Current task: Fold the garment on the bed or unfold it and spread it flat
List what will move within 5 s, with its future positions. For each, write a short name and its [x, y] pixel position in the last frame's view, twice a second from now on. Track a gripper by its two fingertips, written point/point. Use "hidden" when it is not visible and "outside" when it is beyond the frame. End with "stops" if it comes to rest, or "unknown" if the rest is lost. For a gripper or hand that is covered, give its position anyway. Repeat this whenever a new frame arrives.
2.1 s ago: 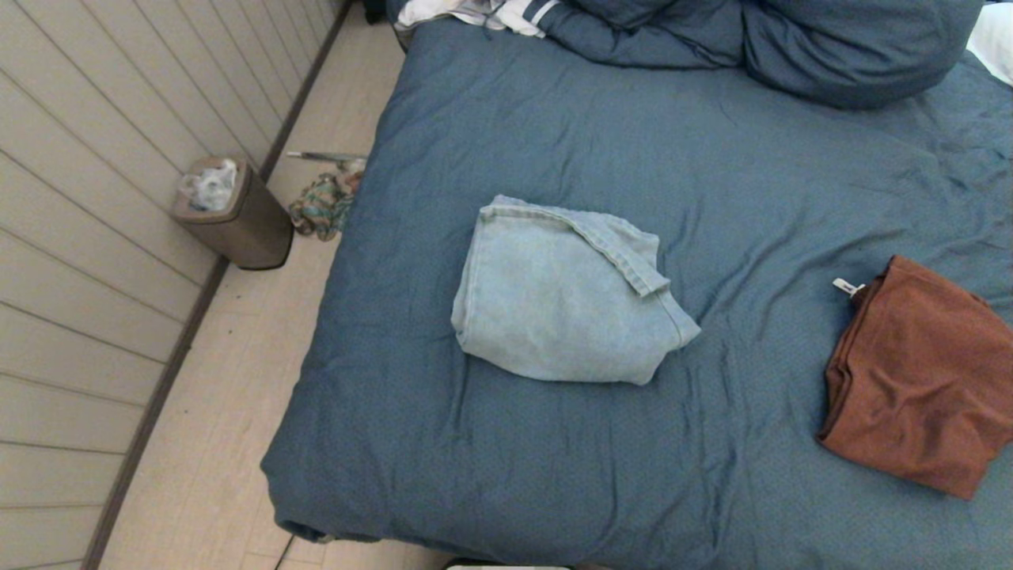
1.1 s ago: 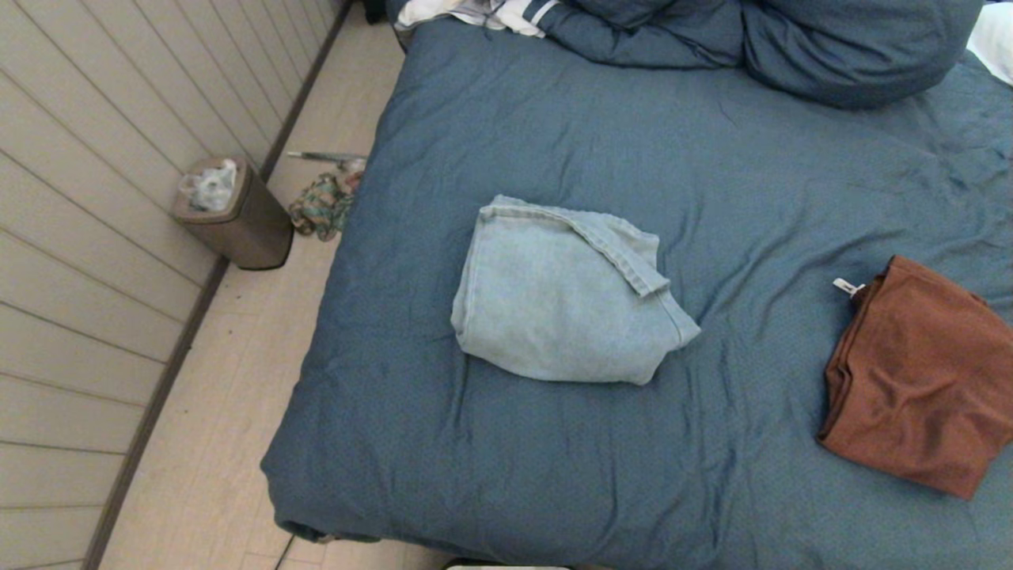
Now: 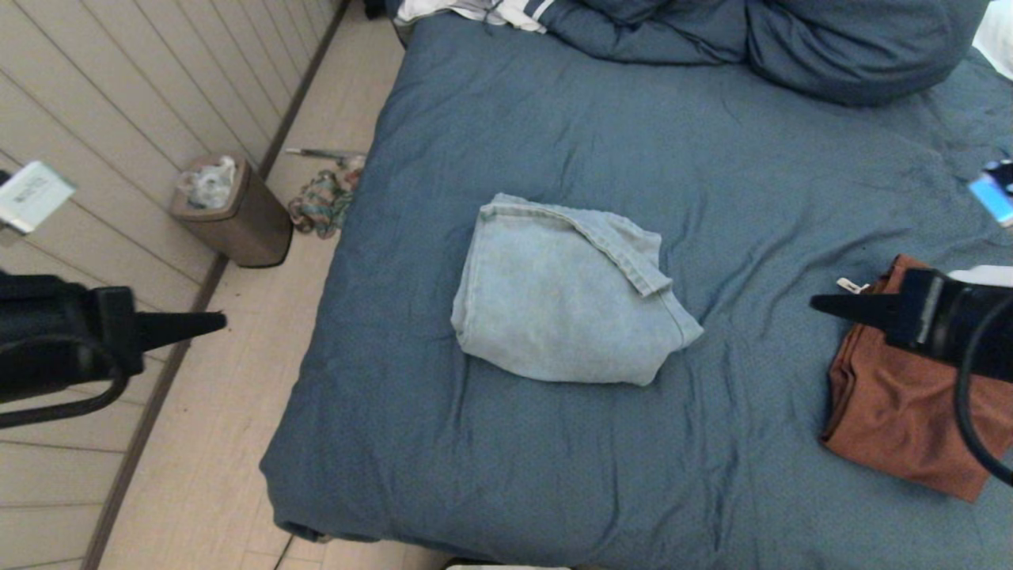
robot's left gripper: [218, 319]/[220, 319] [390, 291]/[391, 291] [414, 302]/[452, 298] [436, 313]/[489, 307] [444, 320]/[503, 312] [453, 318]/[516, 306] [467, 311]/[507, 302] [486, 309]/[488, 309] stops
robot's right gripper: [811, 302]/[813, 303] [673, 321]/[675, 322] [626, 339]/[665, 344] [631, 346]/[685, 350] [636, 354]/[696, 357] [640, 344]/[702, 353] [637, 337]/[698, 347] [638, 339]/[699, 349] [627, 340]/[688, 350] [610, 348]/[670, 357] [606, 358]/[643, 362]

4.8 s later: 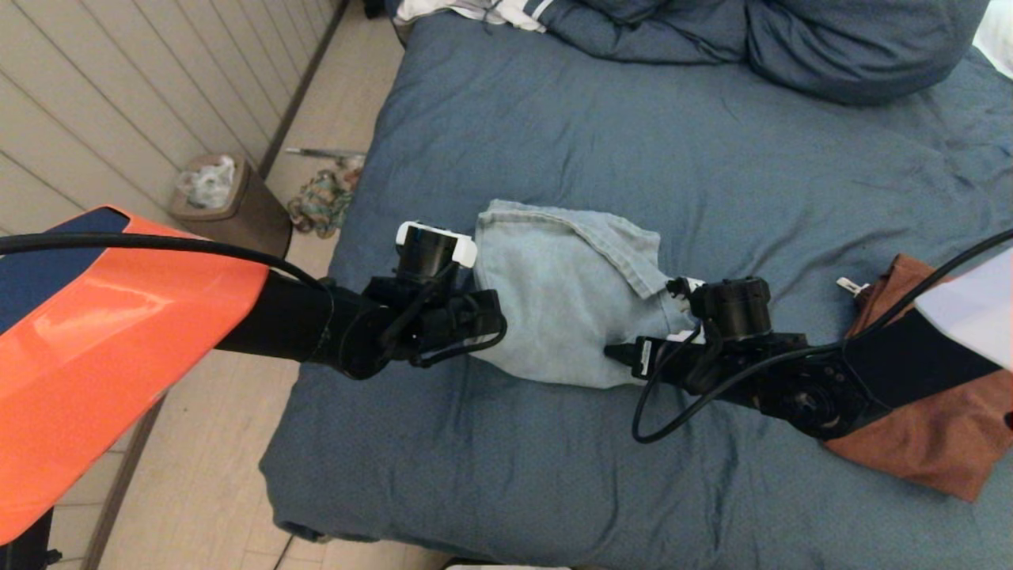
light blue jeans: [568, 296] [571, 299] [580, 306] [596, 344] [613, 411] [614, 433] [613, 443] stops
robot's left gripper: [486, 313]/[488, 312] [497, 327]/[499, 327] [500, 333]/[502, 333] [500, 376]/[502, 376] [516, 467]/[519, 467] [501, 503]/[524, 509] [467, 491]/[529, 509] [443, 396]/[486, 397] [497, 368]/[498, 368] [492, 374]/[512, 374] [475, 376]/[530, 376]
robot's right gripper: [602, 354]/[653, 361] [621, 361]/[630, 362] [641, 353]/[646, 353] [673, 384]/[678, 384] [724, 472]/[729, 471] [722, 501]/[747, 499] [712, 491]/[766, 486] [706, 387]/[739, 388] [667, 354]/[669, 354] [651, 353]/[680, 355] [637, 358]/[689, 361]

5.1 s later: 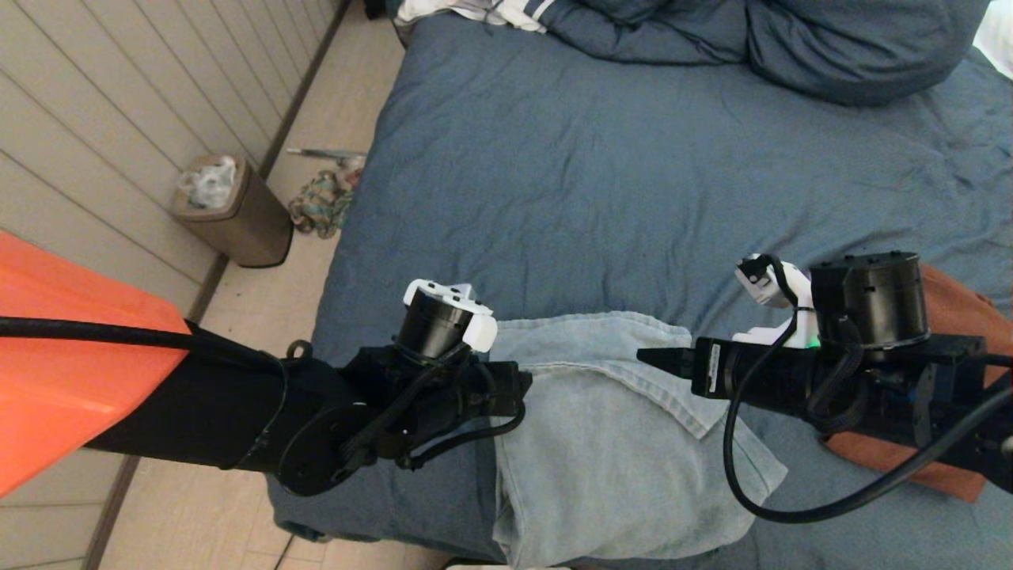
light blue jeans: [613, 443] [613, 443] [613, 443] [613, 443] [613, 443] [614, 443] [613, 445] [615, 457] [616, 462] stops
robot's left gripper: [474, 377]/[532, 376] [490, 380]/[524, 380] [510, 378]/[513, 378] [508, 380]/[511, 380] [508, 381]/[511, 381] [508, 383]/[511, 383] [512, 420]/[515, 420] [497, 528]/[501, 530] outside [473, 553]/outside [485, 458]/[531, 471]
robot's right gripper: [636, 358]/[690, 361] [633, 360]/[694, 364] [638, 376]/[702, 377] [661, 426]/[732, 418] [644, 409]/[694, 405] [664, 399]/[668, 398] [702, 426]/[706, 425] [756, 530]/[760, 529] outside outside [708, 486]/[743, 470]

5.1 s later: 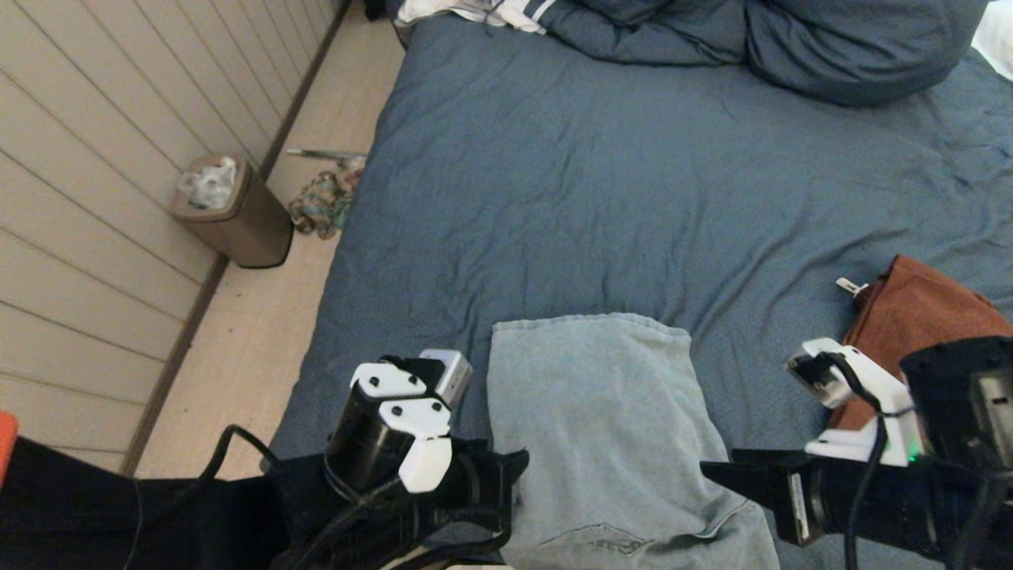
robot's left gripper: [488, 447]/[527, 457] [529, 401]/[530, 401] [531, 395]/[533, 395] [519, 383]/[520, 383] [497, 351]/[498, 350] [493, 349]/[495, 348] [487, 360]/[509, 359] [492, 381]/[545, 381] [515, 383]/[527, 383] [508, 368]/[509, 367] [507, 368]/[509, 368]
robot's right gripper: [702, 470]/[732, 458] [661, 386]/[663, 385] [672, 354]/[674, 354] [672, 363]/[674, 363] [657, 352]/[659, 352] [660, 357]/[662, 357] [669, 359]/[671, 359] [674, 364]/[676, 364] [674, 358]/[676, 358] [693, 350]/[695, 350] [687, 351]/[701, 352]

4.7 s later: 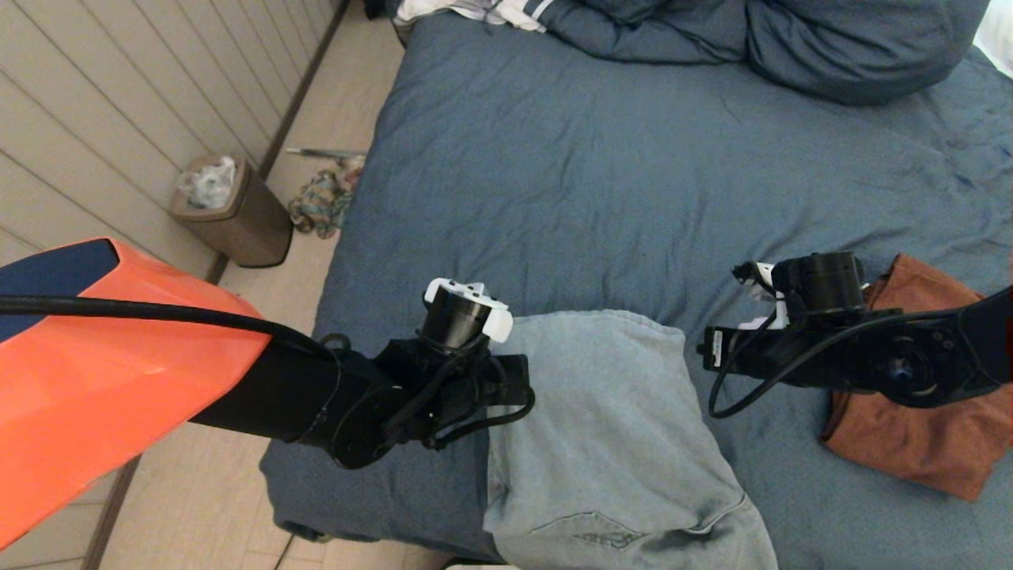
light blue jeans: [613, 459] [613, 459] [612, 459] [611, 459] [610, 462] [609, 470] [611, 472] [611, 472] [608, 474] [599, 478] [591, 482]
robot's left gripper: [506, 368]/[508, 368] [507, 370]/[509, 370] [508, 371]/[510, 371] [508, 373]/[510, 373] [504, 372]/[506, 372] [490, 400]/[492, 400] [492, 400]/[494, 400] [475, 398]/[512, 399] [434, 355]/[493, 349] [435, 338]/[503, 329] [439, 336]/[510, 327]
robot's right gripper: [698, 351]/[699, 351] [675, 347]/[707, 350] [646, 336]/[695, 342] [636, 339]/[662, 343] [656, 348]/[659, 349] [698, 380]/[702, 380] [715, 405]/[719, 405] [716, 401]/[719, 401] [718, 405]/[721, 405] [756, 503]/[759, 501] outside

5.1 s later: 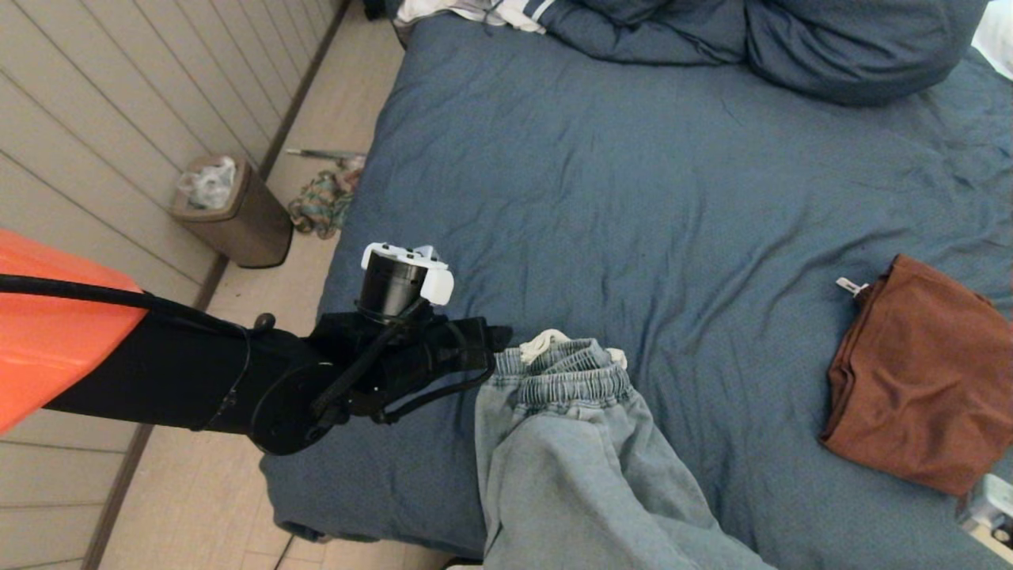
robot's left gripper: [441, 339]/[512, 330] [450, 349]/[522, 343] [460, 359]/[534, 356] [462, 363]/[536, 360] [462, 363]/[536, 360] [462, 363]/[536, 361] [466, 352]/[542, 348] [439, 374]/[514, 370] [431, 395]/[502, 392] [448, 393]/[483, 391] [469, 395]/[471, 395]
robot's right gripper: outside outside outside outside outside outside [783, 537]/[788, 529] [656, 423]/[657, 422] [581, 446]/[583, 445] stops

